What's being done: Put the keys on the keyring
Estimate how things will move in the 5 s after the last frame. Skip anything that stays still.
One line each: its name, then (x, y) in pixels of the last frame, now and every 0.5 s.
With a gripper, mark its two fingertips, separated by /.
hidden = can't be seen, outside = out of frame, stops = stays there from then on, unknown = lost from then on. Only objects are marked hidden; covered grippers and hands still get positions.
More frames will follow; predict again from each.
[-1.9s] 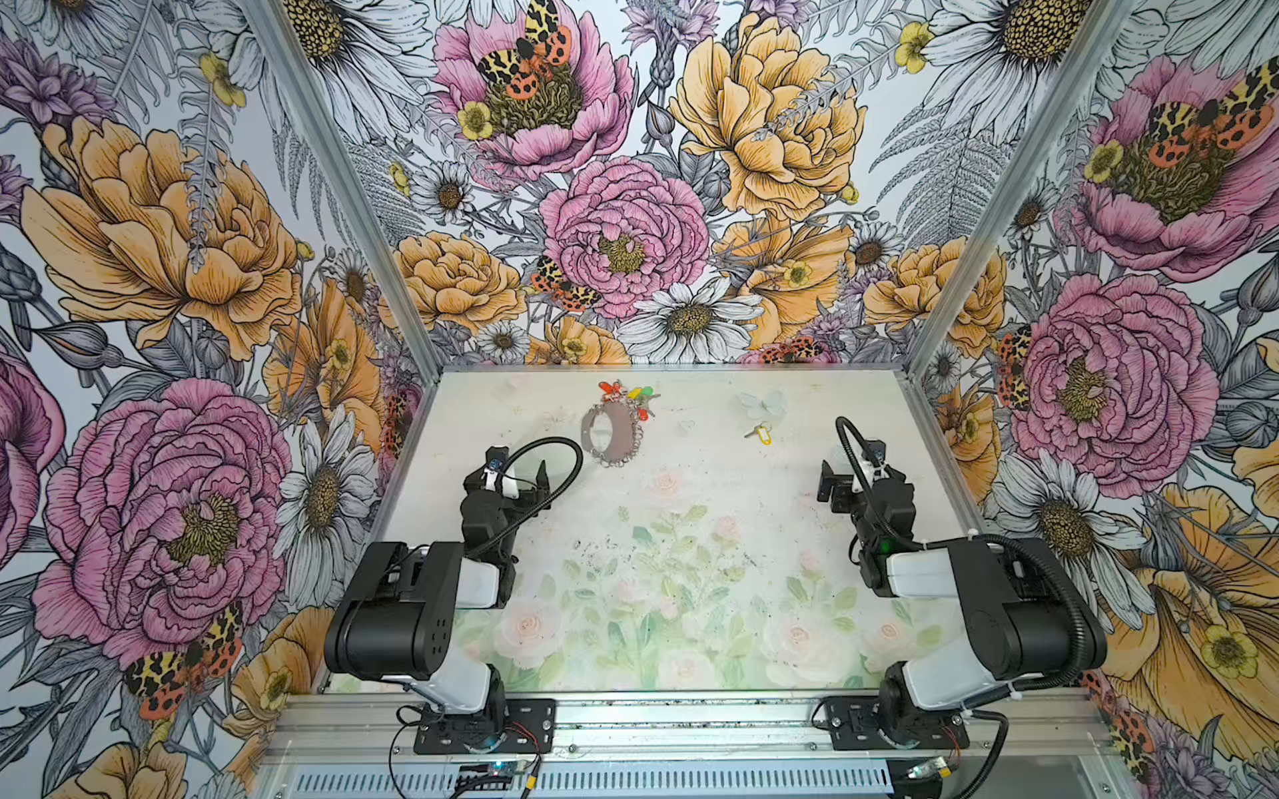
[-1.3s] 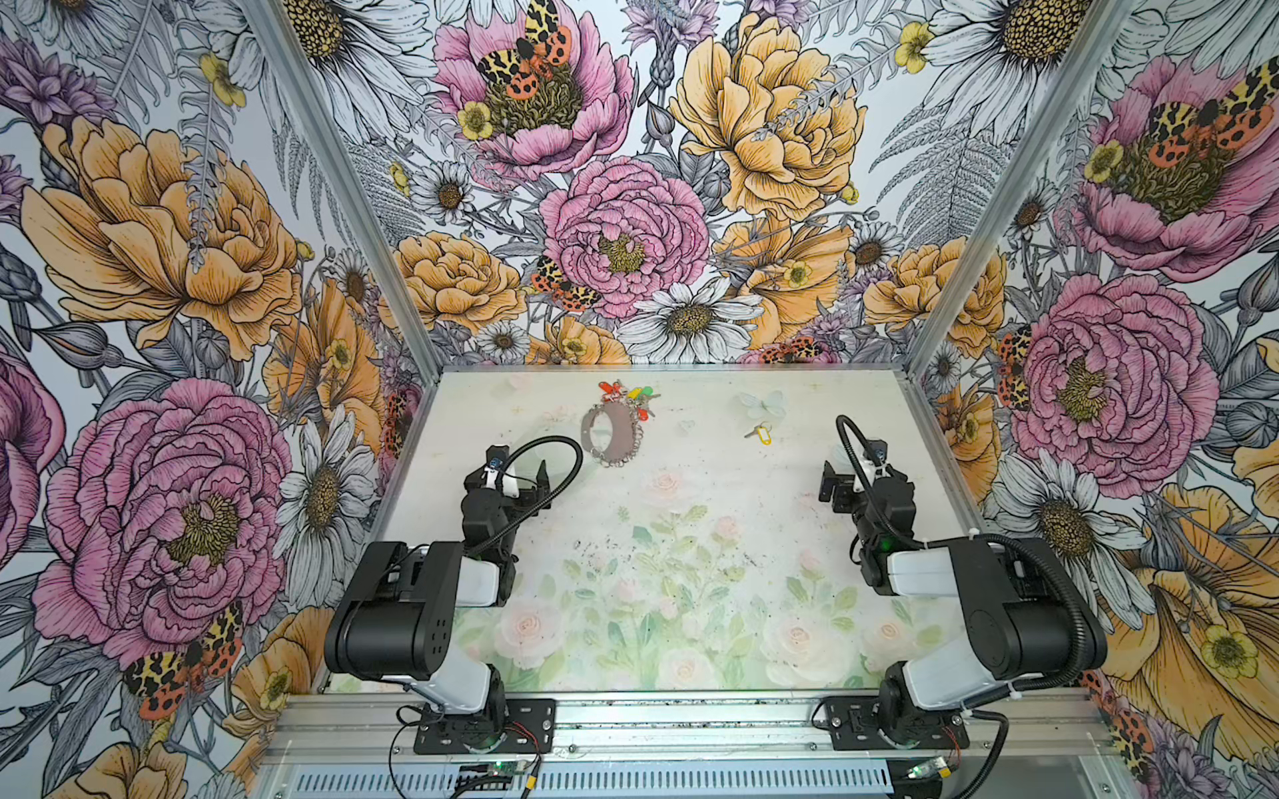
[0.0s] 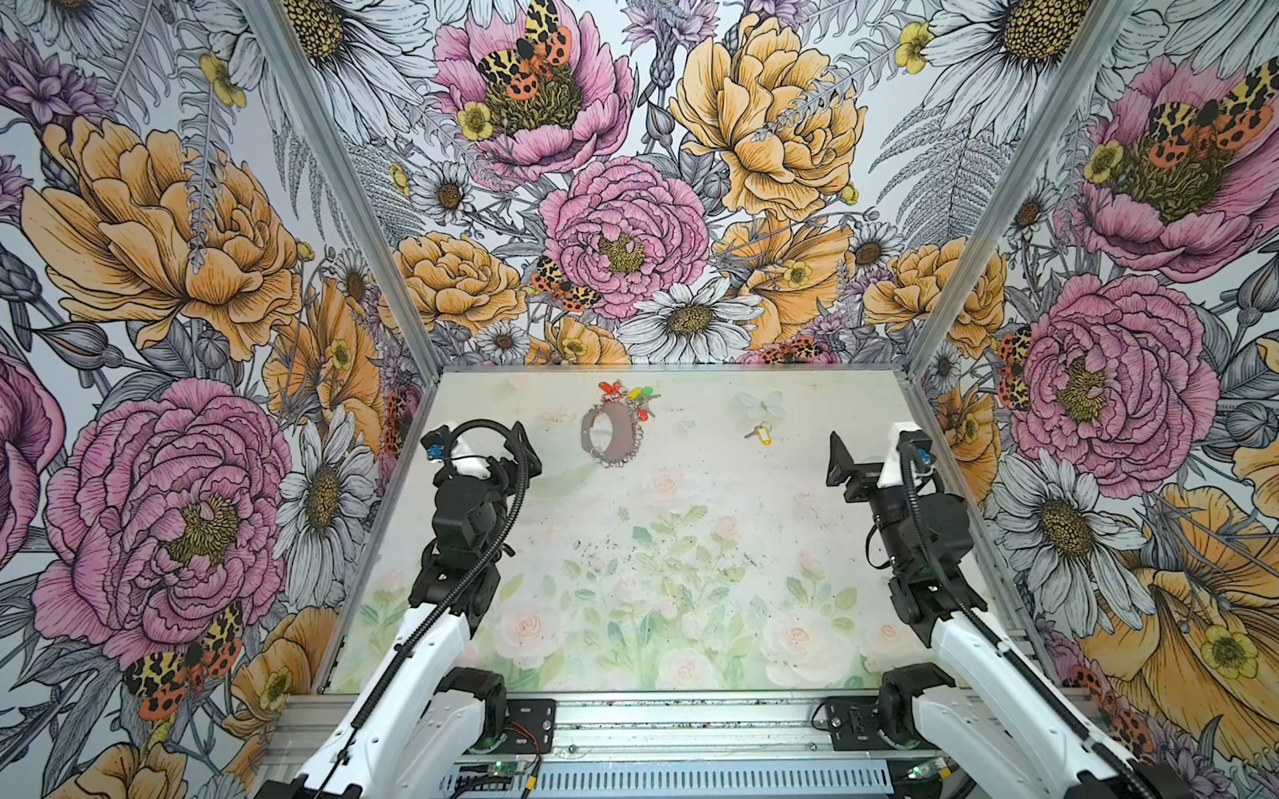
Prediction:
metal keyring plate with colored keys: (616, 425) (616, 425) (616, 425) (616, 425) (616, 425) (616, 428) (616, 468) (618, 475) (618, 475) (614, 484) (596, 529)
robot's left gripper: (469, 447)/(518, 426) (504, 468)/(539, 441) (598, 441)/(639, 425) (613, 440)/(652, 425) (611, 439)/(650, 426) (605, 445)/(645, 434) (611, 512)/(657, 508) (587, 549)/(636, 539) (615, 487)/(658, 472) (616, 505)/(659, 491) (583, 559)/(628, 545)
robot's right gripper: (835, 434)/(892, 431) (870, 459)/(917, 471) (826, 480)/(868, 494) (818, 486)/(860, 501) (813, 489)/(854, 503) (812, 488)/(853, 503) (805, 486)/(843, 500) (764, 487)/(801, 494) (760, 486)/(798, 492) (760, 492)/(801, 496) (720, 497)/(758, 495)

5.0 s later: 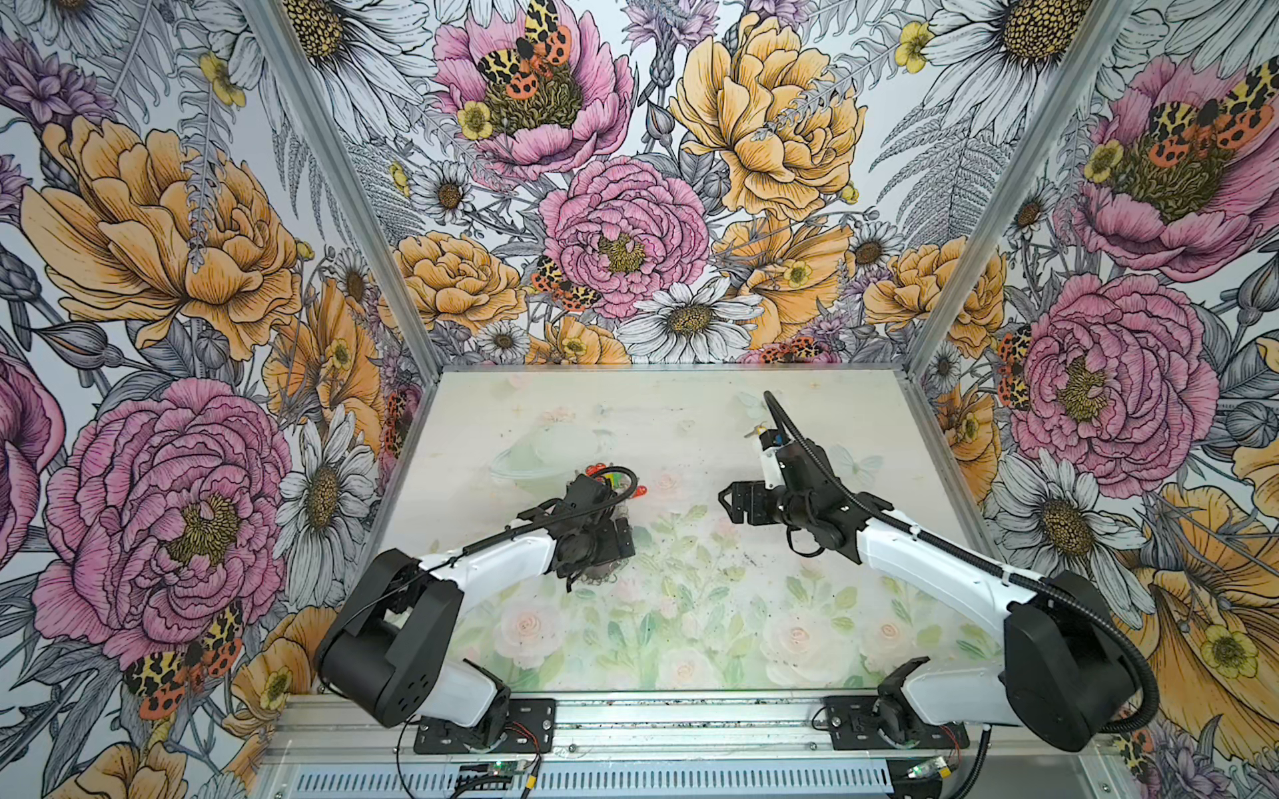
metal keyring plate with colored keys: (596, 529) (576, 550) (570, 557) stops
robot's left gripper: (583, 559)/(628, 545) (536, 581)/(580, 554) (522, 571)/(564, 542) stops
robot's right gripper: (720, 497)/(758, 495) (649, 519)/(675, 511) (614, 536)/(627, 531) (601, 546)/(614, 542) (593, 547)/(600, 545) (584, 546)/(589, 544) (596, 524)/(604, 521) (592, 539)/(601, 536) (591, 545)/(601, 541) stops

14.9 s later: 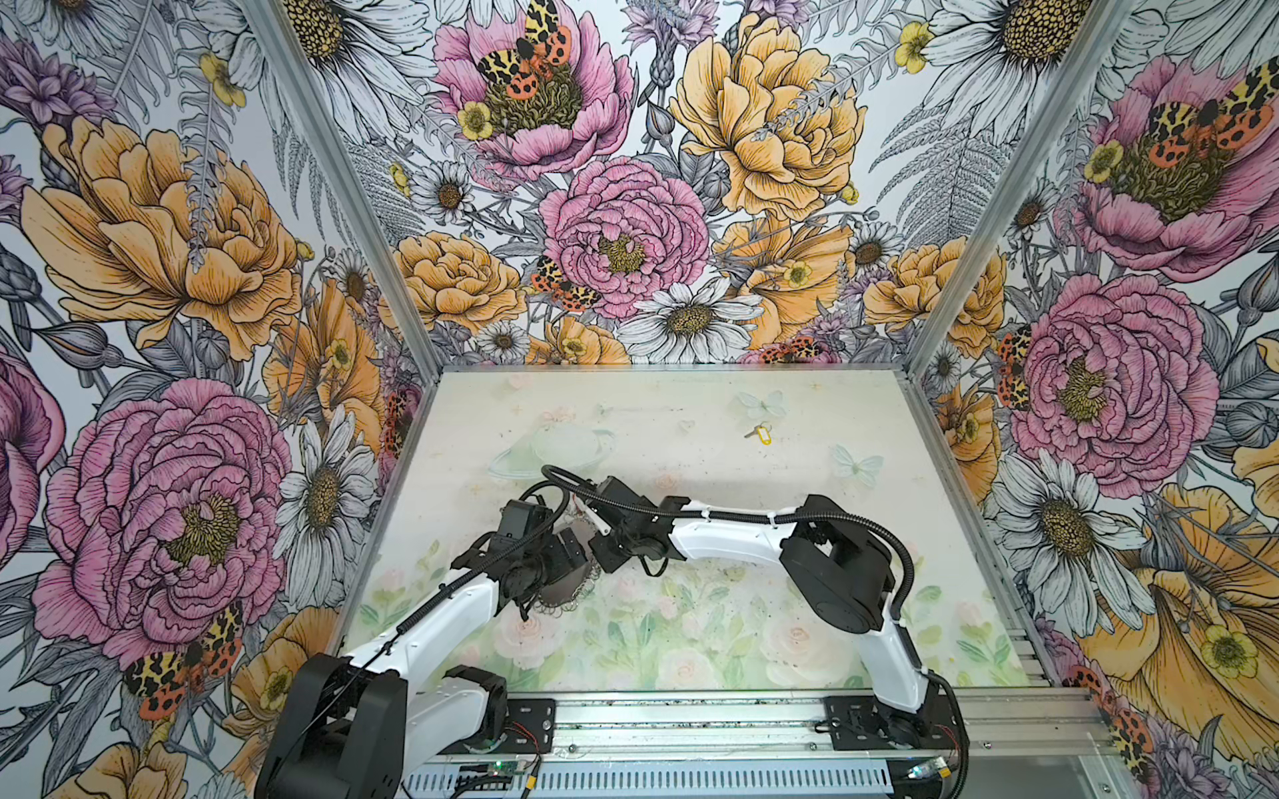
metal keyring plate with colored keys: (567, 553) (567, 553) (567, 553) (571, 553) (595, 553) (631, 551) (661, 555) (677, 574) (667, 588) (665, 593) (680, 602)
robot's left gripper: (540, 579)/(581, 552) (540, 579)/(581, 552) (540, 579)/(581, 552) (539, 579)/(580, 552) (547, 544)/(585, 525) (583, 501)/(609, 503) (627, 507)/(650, 527) (651, 527)/(664, 544) (654, 530)/(666, 549) (662, 543)/(669, 559) (668, 557)/(673, 573)
robot's right gripper: (601, 544)/(601, 543) (600, 544)/(603, 542) (600, 544)/(603, 542) (605, 544)/(605, 544) (621, 529)/(621, 529) (657, 514)/(657, 514) (678, 523)/(678, 523) (688, 534)/(688, 534) (687, 550)/(687, 550) stops

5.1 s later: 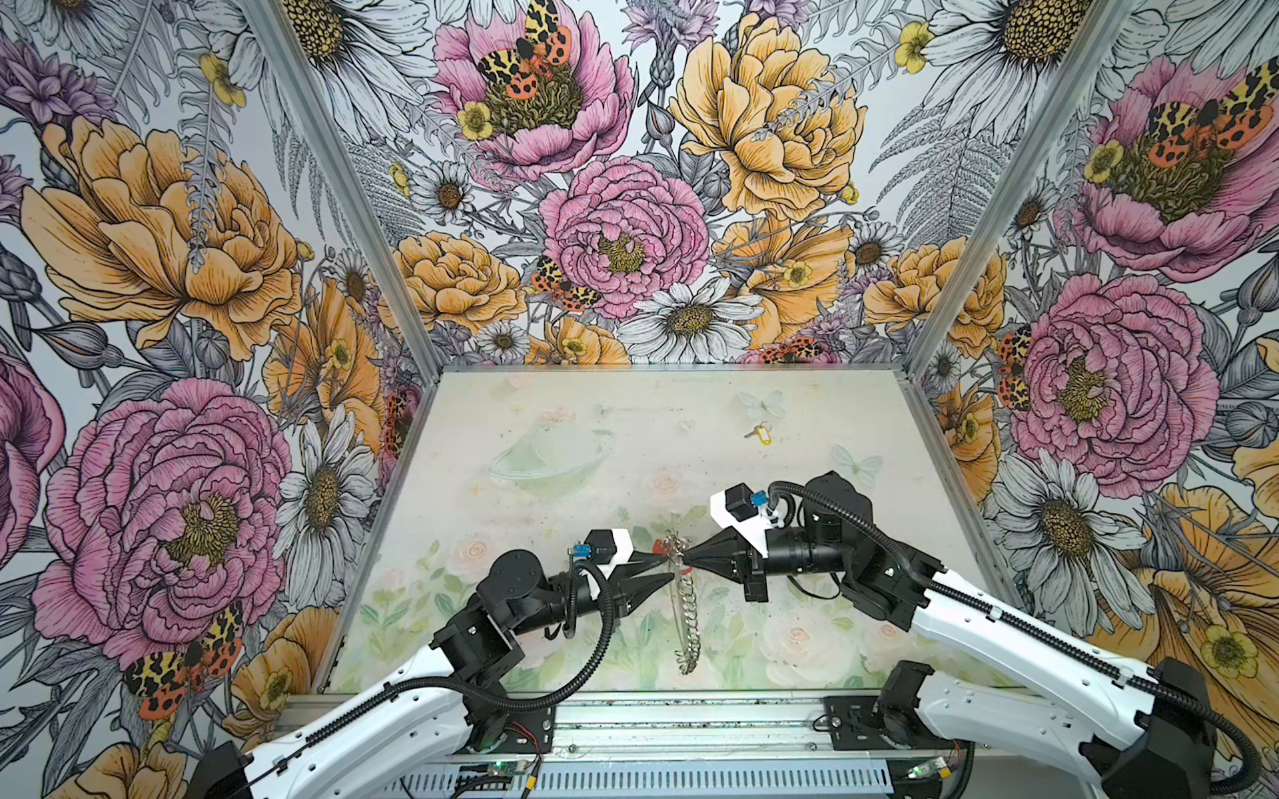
metal keyring plate with colored keys: (683, 603) (678, 605) (679, 606) (683, 603) (707, 573) (704, 588) (697, 594) (693, 598) (696, 599) (704, 590) (707, 574)
robot's left gripper: (667, 559)/(673, 575) (670, 566)/(673, 578) (671, 567)/(674, 576) (675, 566)/(675, 566) (697, 540)/(697, 541) (704, 553)/(704, 553) (694, 564)/(694, 564) (695, 565)/(695, 565) (697, 567)/(697, 568) (698, 553)/(698, 556) (692, 537)/(694, 549)
robot's right gripper: (683, 557)/(683, 557) (681, 561)/(681, 561) (676, 566)/(676, 566) (679, 570)/(679, 556) (712, 551)/(725, 513) (716, 557)/(721, 539) (707, 578)/(708, 565) (707, 573)/(707, 563) (704, 568)/(704, 565) (706, 557)/(706, 557) (712, 534)/(712, 534)

